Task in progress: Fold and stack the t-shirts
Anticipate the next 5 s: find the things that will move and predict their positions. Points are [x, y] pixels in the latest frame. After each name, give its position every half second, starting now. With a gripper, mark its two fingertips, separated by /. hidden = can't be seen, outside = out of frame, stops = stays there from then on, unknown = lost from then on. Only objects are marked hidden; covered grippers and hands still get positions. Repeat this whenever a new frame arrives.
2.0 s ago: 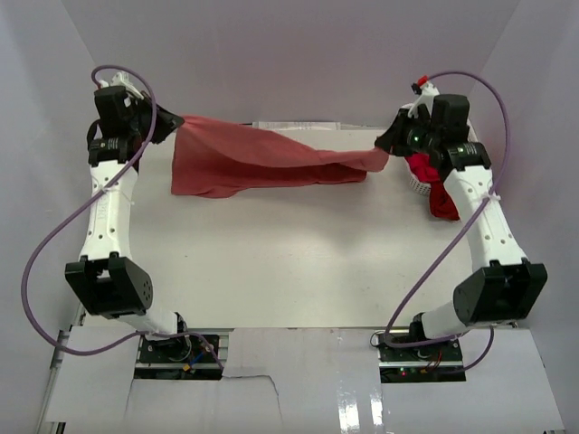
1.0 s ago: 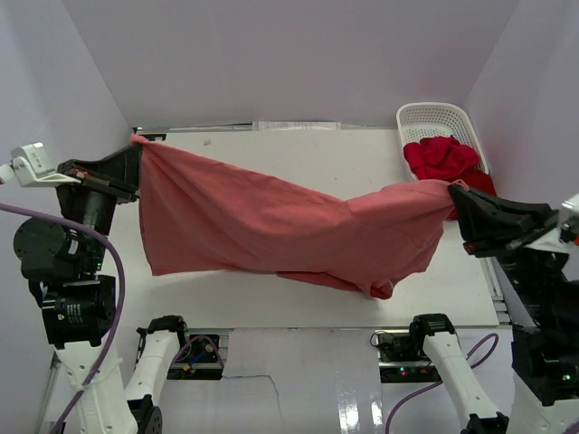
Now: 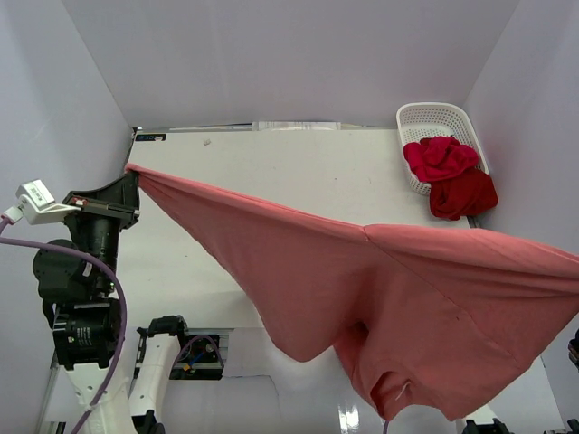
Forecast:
salmon-pink t-shirt: [387, 295] [330, 241] [283, 193] [284, 173] [308, 194] [306, 246] [304, 168] [299, 142] [307, 190] [307, 205] [306, 209]
robot's left gripper: [131, 168]/[131, 168] [149, 152]/[149, 152] [167, 105]/[167, 105] [179, 138]/[179, 138] [156, 113]/[156, 113] [153, 112]/[153, 112] [189, 98]/[189, 98] [185, 126]/[185, 126] [215, 238]/[215, 238] [207, 249]/[207, 249] [200, 261]/[200, 261]
robot's right gripper: outside [468, 125]/[468, 125] [402, 49]/[402, 49] [391, 110]/[391, 110] [428, 120]/[428, 120] [441, 111]/[441, 111] [395, 50]/[395, 50] [411, 103]/[411, 103] [376, 249]/[376, 249] [379, 276]/[379, 276] [393, 261]/[393, 261]

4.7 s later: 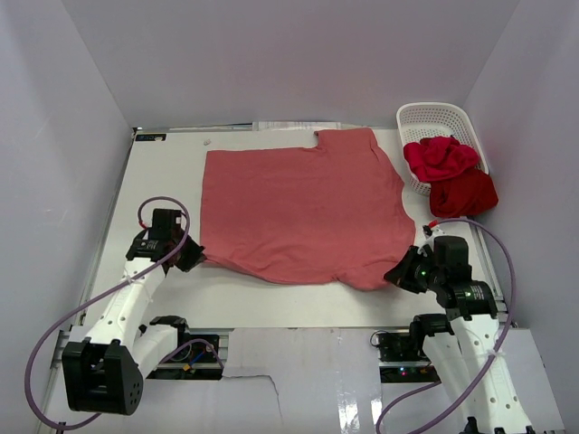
salmon-pink t-shirt: [307, 210] [306, 208] [306, 205] [305, 202] [304, 198] [304, 195] [303, 193] [303, 194] [303, 194] [303, 194] [303, 201]
robot's left gripper: [204, 257]/[204, 257] [200, 259]/[200, 259] [199, 251]/[199, 251] [197, 239]/[197, 239] [195, 234]/[195, 234] [195, 225]/[195, 225] [194, 217]/[194, 217] [197, 219]/[197, 219] [185, 222]/[203, 200] [210, 220]/[233, 204] [225, 229]/[249, 216]
robot's right gripper: [386, 276]/[386, 276] [392, 256]/[392, 256] [391, 234]/[391, 234] [390, 206]/[390, 206] [385, 188]/[385, 188] [377, 174]/[377, 174] [372, 171]/[372, 171] [370, 173]/[370, 173] [361, 172]/[386, 176] [363, 215]/[389, 217] [362, 223]/[383, 223]

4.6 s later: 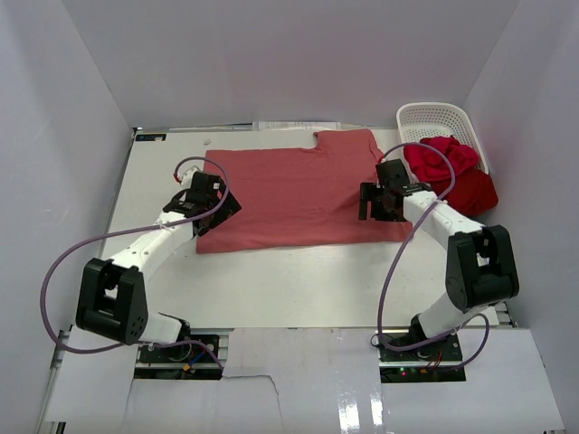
salmon-pink t-shirt: [303, 194] [303, 201] [303, 208] [303, 215] stops
robot's left gripper: [212, 224]/[236, 207] [225, 230]/[250, 217] [217, 237]/[241, 223] [205, 258]/[230, 245] [213, 219]/[239, 205] [257, 234]/[285, 225] [264, 240]/[292, 233] [265, 242]/[293, 235] [266, 243]/[294, 237] stops
robot's right gripper: [364, 217]/[389, 219] [361, 223]/[383, 223] [362, 233]/[386, 235] [366, 257]/[392, 258] [354, 215]/[383, 214] [331, 210]/[357, 206] [333, 226]/[357, 222] [341, 242]/[365, 237] [340, 235]/[360, 230] [342, 233]/[362, 227] [351, 228]/[351, 228]

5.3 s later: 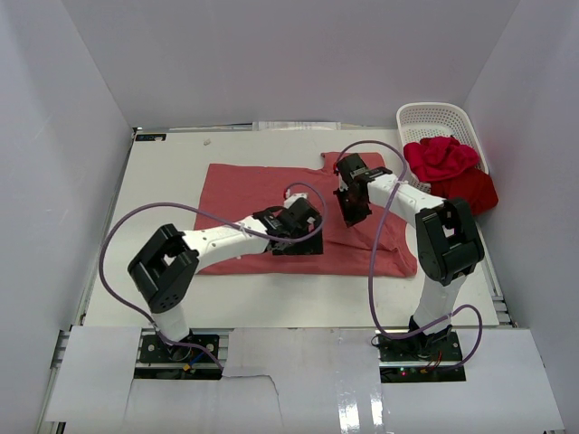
robot's left gripper: [291, 252]/[319, 251] [314, 265]/[342, 271] [317, 262]/[345, 267] [317, 262]/[345, 267] [316, 263]/[344, 268] [315, 264]/[343, 269] [315, 264]/[343, 269] [314, 266]/[342, 271] [309, 271]/[336, 276] stops
robot's right gripper: [348, 224]/[350, 224] [346, 224]/[358, 222] [349, 228]/[354, 226] [353, 229]/[353, 229] [349, 232]/[359, 231] [352, 232]/[352, 231] [332, 205]/[351, 201] [347, 208]/[370, 204] [362, 221]/[383, 222] [357, 225]/[377, 227] [361, 228]/[371, 229]

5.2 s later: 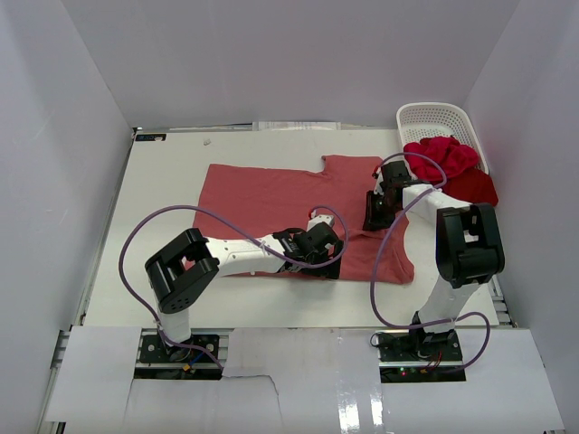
robot's left gripper: [308, 271]/[336, 276] [308, 271]/[336, 276] [308, 271]/[336, 277] [308, 272]/[336, 278] [303, 277]/[331, 283] [303, 277]/[331, 284] [303, 278]/[331, 284] [303, 277]/[331, 284] [303, 277]/[331, 284] [293, 201]/[324, 200] [224, 179]/[251, 172]
robot's right gripper: [364, 229]/[369, 229] [368, 226]/[368, 226] [357, 215]/[366, 215] [352, 205]/[366, 205] [330, 216]/[342, 216] [325, 223]/[336, 222] [329, 225]/[329, 225] [318, 221]/[318, 221] [314, 218]/[328, 215] [346, 173]/[363, 173] [358, 162]/[377, 164]

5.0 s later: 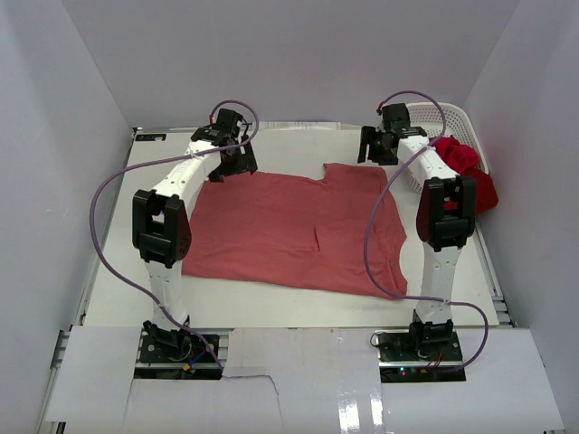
robot's left gripper: [223, 180]/[249, 172] [215, 181]/[240, 172] [217, 185]/[242, 176] [219, 187]/[244, 178] stops
robot's right gripper: [360, 161]/[380, 163] [369, 172]/[387, 176] [371, 170]/[373, 170] [363, 178]/[363, 178] [352, 194]/[352, 194] [351, 221]/[352, 221] [341, 222]/[358, 221] [338, 215]/[338, 215] [336, 233]/[354, 232] [332, 227]/[349, 225] [332, 233]/[337, 233]

